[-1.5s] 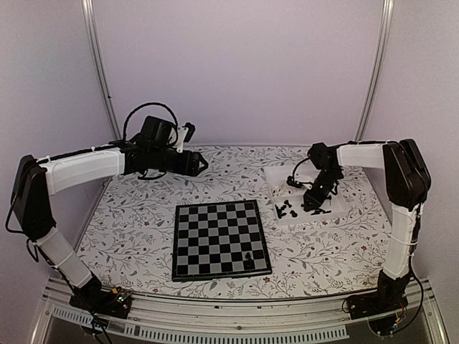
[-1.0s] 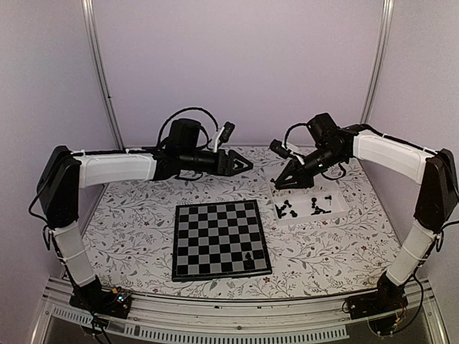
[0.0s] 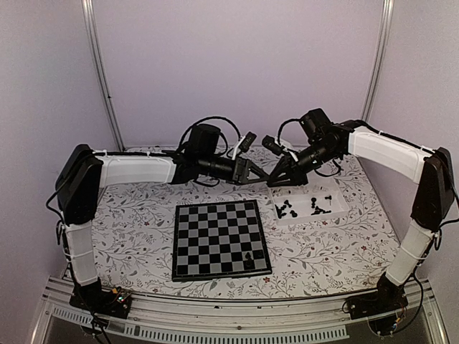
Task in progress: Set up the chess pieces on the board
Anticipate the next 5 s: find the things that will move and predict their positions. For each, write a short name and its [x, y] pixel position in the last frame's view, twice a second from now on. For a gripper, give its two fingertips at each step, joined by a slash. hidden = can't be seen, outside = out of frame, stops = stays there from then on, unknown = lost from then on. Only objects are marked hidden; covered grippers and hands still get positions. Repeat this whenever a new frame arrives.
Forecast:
black chess piece: [268, 180] hidden hidden hidden hidden [182, 270] stops
robot's left gripper: [265, 179]/[268, 178] [263, 181]/[264, 181] [219, 206]/[221, 207] [188, 239]/[190, 241] [183, 255]/[186, 257] [182, 264]/[185, 266] [181, 266]/[185, 269] [178, 258]/[190, 266] [200, 194]/[229, 208] [208, 177]/[236, 190] [203, 178]/[227, 189]
robot's right gripper: [268, 185]/[268, 182] [271, 190]/[271, 181] [292, 200]/[296, 188] [308, 176]/[323, 156] [307, 186]/[319, 168] [305, 193]/[316, 176] [305, 194]/[316, 176] [305, 194]/[315, 177] [305, 194]/[311, 184] [308, 198]/[312, 192] [305, 198]/[308, 193]

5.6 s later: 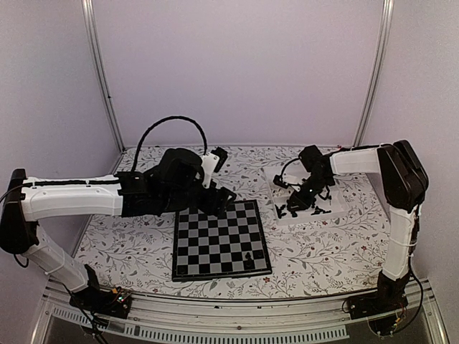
black chess piece: [288, 204] [285, 204] [288, 201] [290, 199] [286, 196] [277, 200] [276, 203] [277, 202] [276, 175] [279, 163] [280, 163]
robot's left gripper: [215, 186]/[235, 197] [217, 188]/[237, 199] [219, 191]/[238, 202] [222, 193]/[242, 204] [246, 193]/[261, 197] [267, 198]/[275, 198] [273, 199]/[279, 199] [277, 199]/[279, 199] [271, 170]/[273, 169] [274, 159]/[276, 158] [273, 158]/[275, 158]
robot's right gripper: [289, 209]/[292, 205] [287, 207]/[291, 202] [288, 204]/[290, 202] [289, 203]/[291, 202] [288, 195]/[289, 194] [280, 204]/[280, 202] [279, 205]/[279, 203] [280, 208]/[281, 201] [292, 162]/[291, 157] [288, 163]/[285, 165] [287, 163]/[284, 165]

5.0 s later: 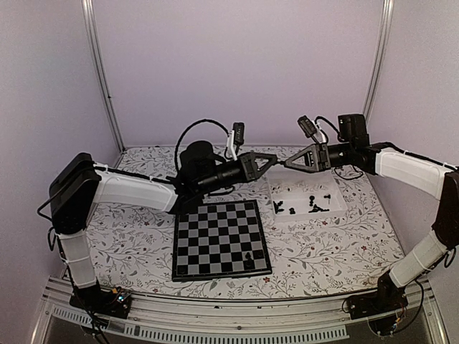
black chess piece: [280, 163] [282, 162] [282, 164] [281, 168] [279, 173] [266, 223] [259, 255] [259, 260] stops
robot's left gripper: [273, 158]/[275, 158] [276, 157]/[278, 157] [278, 159]/[280, 158] [279, 159]/[281, 158] [262, 161]/[269, 160] [203, 145]/[215, 147] [175, 156]/[186, 156] [175, 152]/[185, 152] [176, 152]/[186, 153] stops
robot's right gripper: [286, 164]/[284, 165] [285, 165]/[284, 166] [285, 166]/[283, 167] [284, 165]/[283, 165] [284, 167]/[284, 167] [265, 227]/[265, 225] [263, 258]/[263, 255] [263, 262]/[263, 259] [263, 263]/[263, 261] [262, 265]/[261, 258] [265, 259]/[263, 247]

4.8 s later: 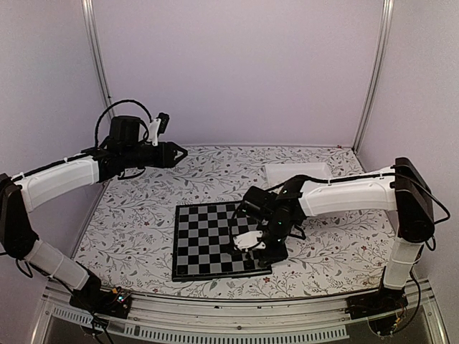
robot's left gripper: [177, 153]/[187, 153] [182, 154]/[191, 156] [207, 169]/[216, 174] [218, 185]/[228, 193] [221, 195]/[231, 204] [224, 201]/[234, 209] [229, 204]/[238, 212] [242, 203]/[251, 211] [242, 203]/[251, 211] [243, 203]/[252, 211] [246, 201]/[255, 209]
robot's right gripper: [263, 267]/[261, 256] [287, 211]/[288, 202] [301, 196]/[303, 190] [305, 199]/[308, 192] [318, 203]/[321, 197] [315, 213]/[319, 207] [315, 208]/[317, 206] [313, 202]/[316, 197] [307, 218]/[310, 212] [307, 205]/[308, 203] [295, 208]/[297, 201]

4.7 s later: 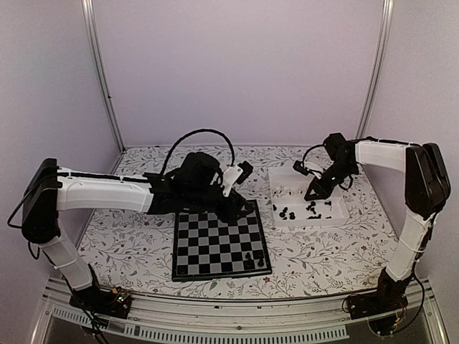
black chess piece: [284, 211] [284, 211] [284, 211] [282, 212] [290, 200] [285, 201] [282, 200] [281, 202] [280, 203] [280, 205] [280, 207]
robot's left gripper: [245, 202]/[254, 210] [245, 203]/[254, 211] [239, 205]/[248, 213] [238, 206]/[247, 214] [246, 210]/[256, 216] [271, 204]/[280, 206] [277, 208]/[284, 208] [279, 206]/[284, 205] [279, 206]/[284, 205] [278, 204]/[282, 203] [275, 200]/[281, 198]
robot's right gripper: [306, 199]/[307, 197] [290, 213]/[290, 205] [286, 217]/[283, 207] [283, 215]/[281, 211] [292, 203]/[292, 201] [288, 207]/[288, 205] [285, 206]/[285, 203] [284, 207]/[284, 204] [283, 208]/[283, 205] [283, 209]/[283, 206] [283, 213]/[283, 210]

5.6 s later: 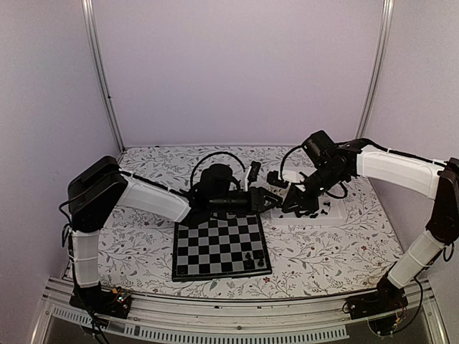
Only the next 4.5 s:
black chess piece: [280, 206] [281, 206] [278, 211] [282, 181] [285, 170] [282, 171] [261, 182] [235, 229] [220, 257] [218, 264]
robot's left gripper: [275, 202]/[281, 200] [278, 204]/[282, 203] [271, 205]/[273, 204] [272, 174]/[274, 173] [277, 166]/[278, 166] [274, 170]/[278, 169] [206, 148]/[219, 150] [156, 150]/[170, 150] [153, 145]/[167, 146] [153, 144]/[167, 145]
robot's right gripper: [283, 211]/[283, 208] [283, 211]/[283, 208] [291, 192]/[293, 179] [295, 165]/[295, 162] [286, 171]/[284, 171] [284, 170]/[284, 170] [261, 186]/[262, 183] [234, 234]/[233, 231] [221, 258]/[220, 254] [221, 265]/[220, 262]

